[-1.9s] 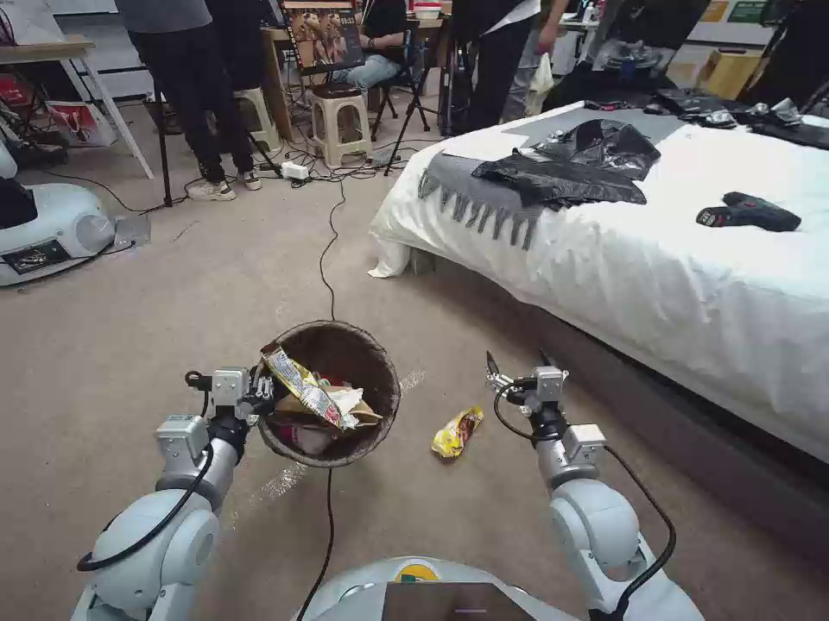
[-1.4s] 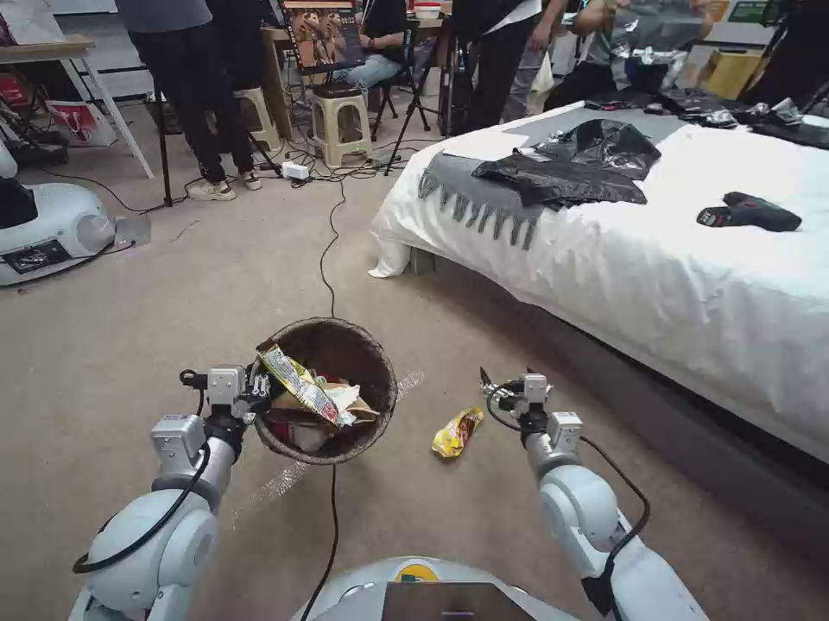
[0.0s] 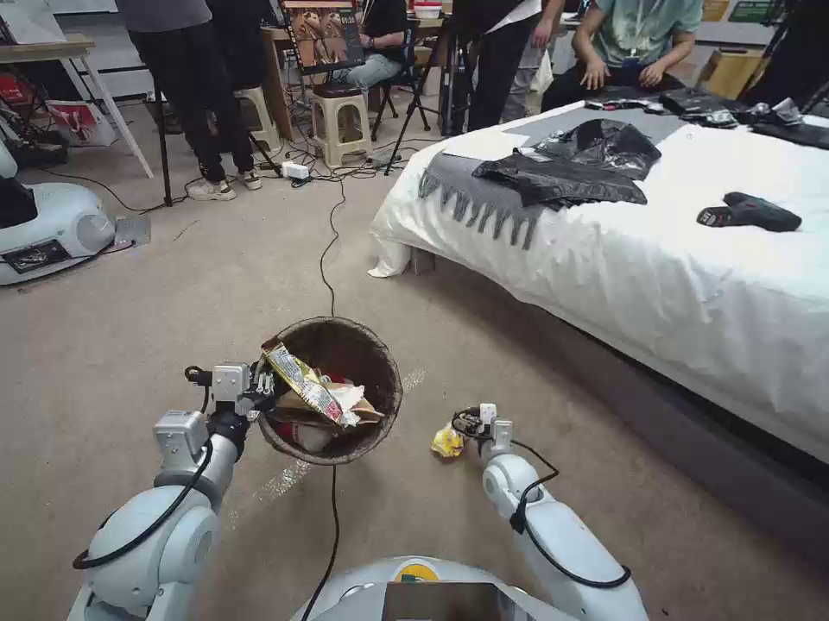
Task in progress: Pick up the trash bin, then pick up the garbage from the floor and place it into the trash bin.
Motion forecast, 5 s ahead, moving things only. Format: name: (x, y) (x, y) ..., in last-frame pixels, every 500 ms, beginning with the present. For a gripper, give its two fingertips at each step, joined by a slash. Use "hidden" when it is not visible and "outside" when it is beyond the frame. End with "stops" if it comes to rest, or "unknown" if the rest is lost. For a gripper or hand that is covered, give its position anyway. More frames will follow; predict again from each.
yellow snack wrapper: (456, 432) (456, 432) (456, 432) (457, 433) (453, 430) (468, 392) (477, 354) (466, 314) (409, 332) (366, 339) (352, 351)
robot's right gripper: (491, 416)/(455, 414) (478, 422)/(442, 420) (479, 425)/(443, 422) (471, 425)/(448, 422) (461, 422)/(458, 422) (475, 389)/(475, 389) (494, 332)/(493, 332) (476, 294)/(476, 294) (401, 310)/(401, 311) (356, 317)/(356, 317) (346, 336)/(346, 336)

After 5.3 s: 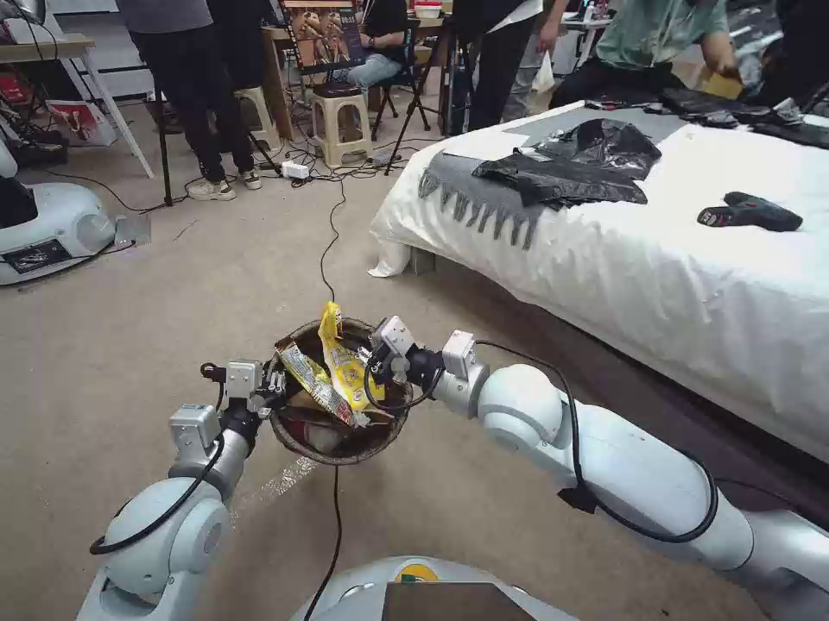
robot's right gripper: (344, 336)/(339, 343) (350, 326)/(325, 356) (361, 308)/(322, 353) (413, 259)/(365, 297) (510, 271)/(457, 292) (553, 327)/(494, 335) (558, 336)/(499, 340) (558, 331)/(498, 336) (553, 331)/(495, 337) stops

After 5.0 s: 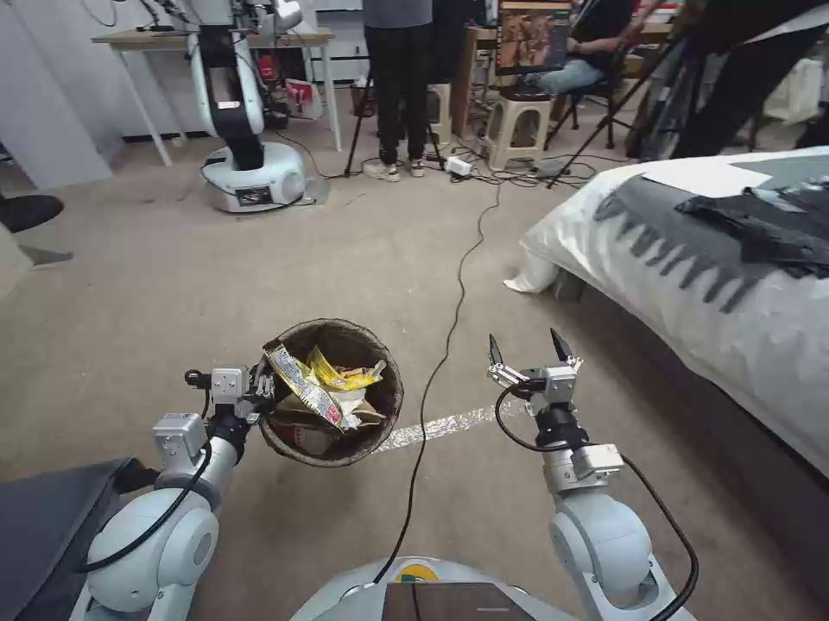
brown-lined trash bin: (330, 392) (332, 392) (333, 394) (335, 406) (330, 419) (333, 433) (339, 435) (345, 436) (343, 436) (334, 439) (327, 440)
yellow snack wrapper: (345, 373) (345, 373) (348, 375) (351, 388) (346, 398) (345, 408) (351, 406) (357, 405) (356, 404) (357, 416) (354, 418)
robot's left gripper: (272, 355)/(276, 355) (273, 355)/(276, 355) (275, 354)/(278, 354) (281, 367)/(284, 368) (276, 379)/(279, 379) (279, 397)/(282, 397) (289, 406)/(292, 405) (297, 405)/(299, 404) (294, 404)/(297, 403) (279, 407)/(306, 396) (262, 411)/(308, 395)
robot's right gripper: (550, 332)/(492, 337) (553, 330)/(495, 335) (556, 327)/(498, 331) (554, 328)/(497, 333) (545, 328)/(489, 332) (534, 328)/(478, 333) (525, 328)/(470, 336) stops

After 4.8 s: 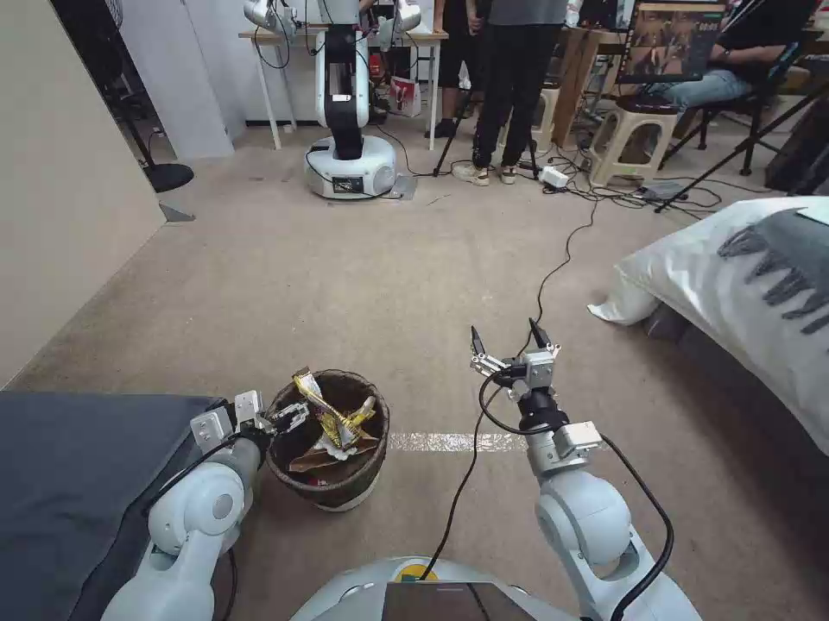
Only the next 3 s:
robot's left gripper: (268, 411)/(309, 395) (256, 403)/(305, 390) (241, 390)/(295, 380) (228, 351)/(288, 347) (192, 353)/(262, 348) (187, 359)/(258, 353) unknown
robot's right gripper: (528, 322)/(474, 329) (524, 323)/(470, 331) (522, 322)/(468, 330) (547, 327)/(491, 331) (566, 354)/(506, 355) (573, 358)/(511, 359) unknown

